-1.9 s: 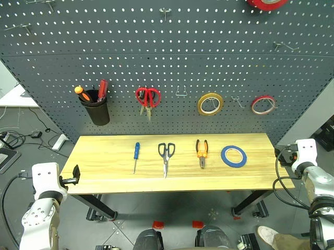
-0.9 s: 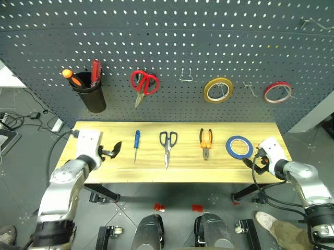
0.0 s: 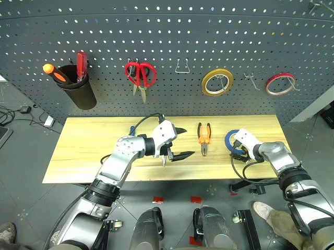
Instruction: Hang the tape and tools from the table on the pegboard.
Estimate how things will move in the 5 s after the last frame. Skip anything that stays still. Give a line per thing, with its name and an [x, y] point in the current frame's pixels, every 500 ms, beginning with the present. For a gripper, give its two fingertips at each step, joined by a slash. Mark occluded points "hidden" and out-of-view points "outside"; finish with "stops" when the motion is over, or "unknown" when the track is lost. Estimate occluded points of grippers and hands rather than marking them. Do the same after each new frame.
blue tape roll: [237, 142] [245, 137] [254, 127] [265, 85] [240, 88] [242, 82] [245, 79] [250, 78] stops
orange and black pliers: [204, 139] [206, 139] [204, 138] [201, 137] [200, 137] [203, 136] [201, 133] [203, 131] [192, 94] [176, 49] [171, 24]
blue-handled scissors: [165, 143] [166, 143] [165, 143] [162, 143] [162, 143] [162, 141] [161, 139] stops
blue screwdriver: [131, 142] [133, 141] [131, 142] [128, 143] [127, 143] [128, 141] [126, 139] stops
left gripper: [187, 131]/[195, 152] [189, 131]/[198, 152] [197, 116]/[209, 138] [203, 97]/[218, 118] [176, 120]/[188, 141] [146, 132]/[155, 152] [139, 135]/[149, 155] [141, 134]/[150, 154] [141, 122]/[154, 140] [141, 107]/[158, 123] [143, 97]/[163, 112]
right gripper: [231, 153]/[240, 146] [238, 147]/[244, 142] [241, 141]/[247, 136] [247, 101]/[255, 97] [226, 128]/[247, 115] [202, 133]/[220, 128] [193, 134]/[212, 132] [198, 133]/[209, 131] [184, 95]/[197, 91] [164, 49]/[183, 41] [156, 24]/[180, 13]

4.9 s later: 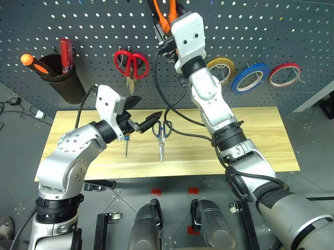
orange and black pliers: [170, 22] [176, 31] [183, 40] [186, 46] [189, 47] [190, 47] [189, 47] [188, 47] stops
blue-handled scissors: [162, 137] [163, 137] [165, 137] [164, 136] [166, 136] [166, 136] [167, 135] [163, 124] [142, 97] [133, 80] [134, 76]
left gripper: [143, 96]/[163, 111] [143, 100]/[163, 113] [143, 104]/[163, 115] [144, 109]/[163, 118] [148, 131]/[168, 135] [155, 139]/[173, 141] [161, 138]/[171, 140] [158, 130]/[164, 131] [137, 109]/[143, 111] [128, 94]/[135, 96] [120, 124]/[138, 126]
right gripper: [154, 21]/[178, 9] [163, 38]/[187, 29] [171, 54]/[196, 48] [176, 73]/[201, 68] [177, 136]/[191, 121] [175, 154]/[188, 137] [176, 153]/[189, 136] [176, 144]/[191, 125] [177, 124]/[196, 101] [175, 111]/[196, 88] [169, 132]/[186, 112]

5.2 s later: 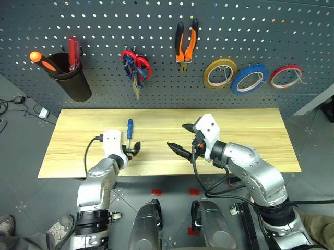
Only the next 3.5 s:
blue tape roll: [249, 79] [251, 79] [254, 79] [252, 79] [248, 81] [245, 83] [242, 85] [244, 89]
orange and black pliers: [186, 46] [187, 45] [186, 45] [184, 46] [185, 49] [184, 51] [181, 54] [182, 59]
blue-handled scissors: [134, 74] [137, 76] [134, 76] [133, 76] [136, 76] [135, 78] [133, 81] [136, 84]
blue screwdriver: [129, 135] [129, 135] [126, 135] [116, 125] [66, 56] [47, 29] [40, 39] hidden
left gripper: [116, 140]/[139, 142] [115, 131]/[134, 132] [122, 133]/[128, 133] [111, 124]/[119, 126] [60, 57]/[71, 60] [40, 21]/[52, 24] [34, 39]/[46, 41] [30, 31]/[67, 40]
right gripper: [167, 143]/[182, 126] [155, 143]/[170, 126] [153, 148]/[168, 129] [153, 145]/[165, 121] [152, 136]/[164, 109] [140, 130]/[154, 102] [129, 114]/[149, 84] [134, 118]/[151, 90]

